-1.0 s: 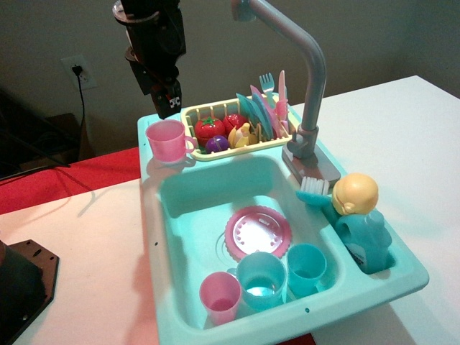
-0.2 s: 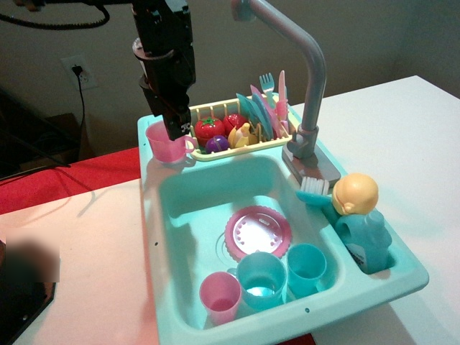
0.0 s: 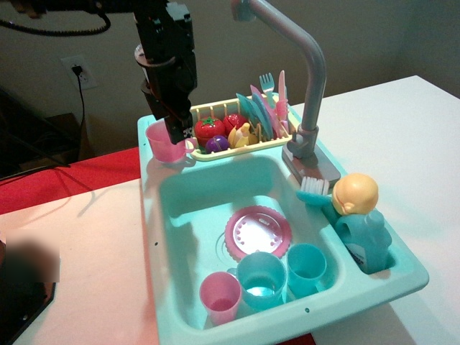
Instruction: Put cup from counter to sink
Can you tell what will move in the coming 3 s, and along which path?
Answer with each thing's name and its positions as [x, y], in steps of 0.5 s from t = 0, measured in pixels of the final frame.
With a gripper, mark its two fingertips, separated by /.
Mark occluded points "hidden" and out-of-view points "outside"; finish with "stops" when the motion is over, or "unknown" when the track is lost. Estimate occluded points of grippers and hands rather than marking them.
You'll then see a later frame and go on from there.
pink plastic mug: [168, 142] [168, 142] [168, 142] [177, 147] [201, 171] [198, 208] [191, 213]
black robot gripper: [183, 141]/[175, 137] [188, 156]/[177, 146] [191, 163]/[179, 157] [199, 177]/[183, 165] [221, 213]/[205, 193] [217, 250]/[202, 228] [209, 254]/[195, 232]

